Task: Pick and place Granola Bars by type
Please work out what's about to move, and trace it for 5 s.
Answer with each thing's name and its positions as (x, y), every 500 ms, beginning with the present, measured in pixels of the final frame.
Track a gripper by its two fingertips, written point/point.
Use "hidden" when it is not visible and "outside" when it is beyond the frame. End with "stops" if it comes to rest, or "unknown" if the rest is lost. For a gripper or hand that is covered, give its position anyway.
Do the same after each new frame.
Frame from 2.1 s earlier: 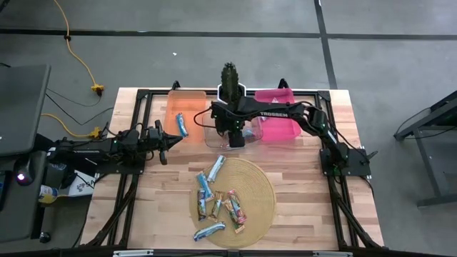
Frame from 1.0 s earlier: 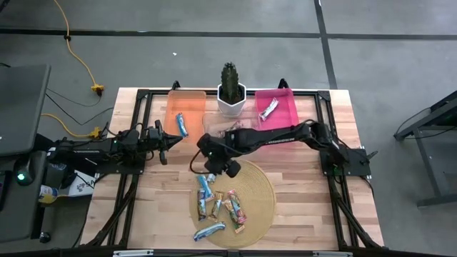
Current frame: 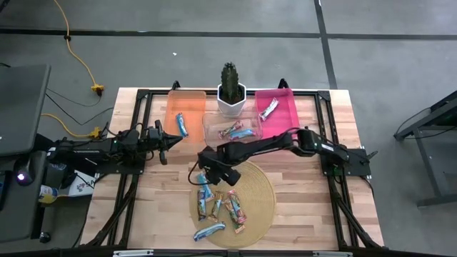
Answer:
white and blue granola bar: hidden hidden hidden hidden hidden (177, 179) (169, 167) (170, 151) (221, 85) (267, 66) hidden
robot's right gripper: (218, 175)/(211, 168) (218, 176)/(212, 169) (217, 173)/(214, 170) (212, 175)/(211, 172) (199, 176)/(198, 174) (180, 181)/(179, 178) (173, 171)/(171, 168) (174, 155)/(172, 151) (218, 90)/(220, 86) (277, 70)/(280, 68) (279, 93)/(282, 92)

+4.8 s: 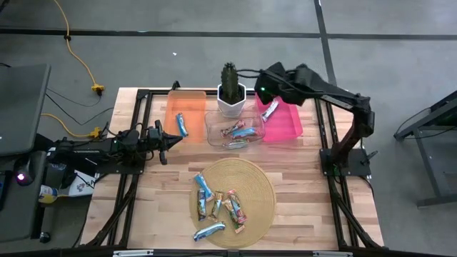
robot's right gripper: (279, 79)/(282, 77) (276, 108)/(278, 107) (278, 110)/(281, 109) (278, 109)/(281, 109) (272, 111)/(279, 109) (260, 102)/(265, 100) (246, 121)/(247, 117) (246, 153)/(246, 147) (224, 179)/(224, 172) (214, 201)/(218, 195) (229, 203)/(235, 199)

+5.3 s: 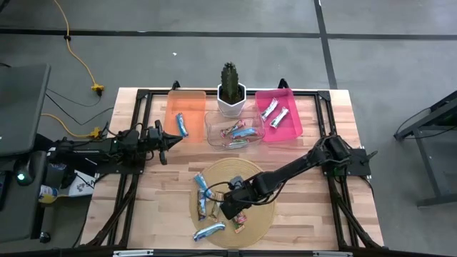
pink granola bar: (237, 206) (237, 207) (237, 207) (237, 208) (235, 209) (235, 207) (226, 202) (210, 193) (193, 182) (176, 172) (180, 120)
green and tan granola bar: (233, 216) (233, 216) (233, 216) (233, 216) (229, 219) (226, 221) stops
light blue granola bar: (209, 231) (209, 231) (209, 231) (208, 231) (204, 232) (200, 234) stops
robot's right gripper: (233, 208)/(239, 205) (235, 208)/(242, 203) (233, 207)/(242, 200) (232, 208)/(241, 201) (232, 210)/(239, 205) (232, 209)/(236, 206) (223, 203)/(226, 201) (199, 196)/(200, 194) (187, 192)/(187, 188) (176, 177)/(175, 173) (179, 127)/(181, 122)

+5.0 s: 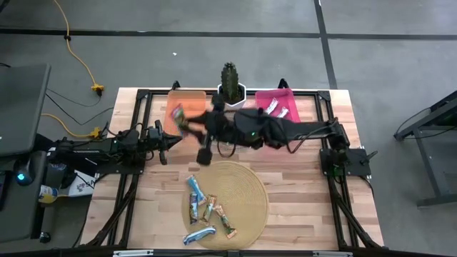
pink granola bar: (180, 120) (211, 84) hidden hidden hidden (235, 129) (233, 128) hidden hidden (233, 128) (233, 128)
robot's right gripper: (179, 127)/(181, 122) (211, 89)/(215, 85) (230, 107)/(231, 103) (240, 128)/(240, 125) (247, 134)/(247, 131) (243, 136)/(243, 133) (242, 137)/(241, 130) (216, 147)/(217, 140) (202, 190)/(202, 184) (197, 203)/(201, 193) (203, 216)/(210, 209)

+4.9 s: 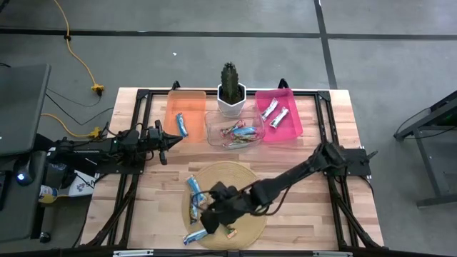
green and tan granola bar: (225, 221) (225, 221) (225, 221) (225, 221) (225, 221) (224, 222) (223, 221) (213, 203) hidden hidden (256, 120)
robot's right gripper: (201, 214)/(208, 207) (212, 223)/(221, 215) (218, 222)/(227, 214) (214, 217)/(223, 208) (216, 219)/(224, 211) (218, 219)/(224, 214) (217, 215)/(220, 213) (207, 199)/(210, 196) (202, 169)/(205, 165) (209, 149)/(212, 145) (251, 120)/(255, 116)

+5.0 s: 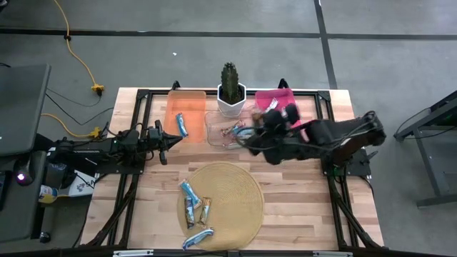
green and tan granola bar: (256, 120) (280, 89) (280, 107) (276, 106) (271, 106) stops
robot's left gripper: (183, 138)/(183, 138) (183, 138)/(183, 138) (183, 138)/(183, 138) (183, 138)/(183, 138) (183, 138)/(183, 138) (183, 138)/(183, 138) (183, 138)/(183, 138) (183, 138)/(183, 138) (179, 131)/(179, 131) (166, 123)/(166, 123) (165, 131)/(165, 131)
robot's right gripper: (251, 120)/(255, 116) (280, 91)/(284, 88) (278, 97)/(281, 95) (277, 105)/(280, 103) (274, 106)/(279, 104) (273, 100)/(280, 97) (280, 99)/(284, 96) (275, 120)/(277, 116) (272, 129)/(272, 128) (272, 138)/(272, 138) (280, 139)/(280, 139)

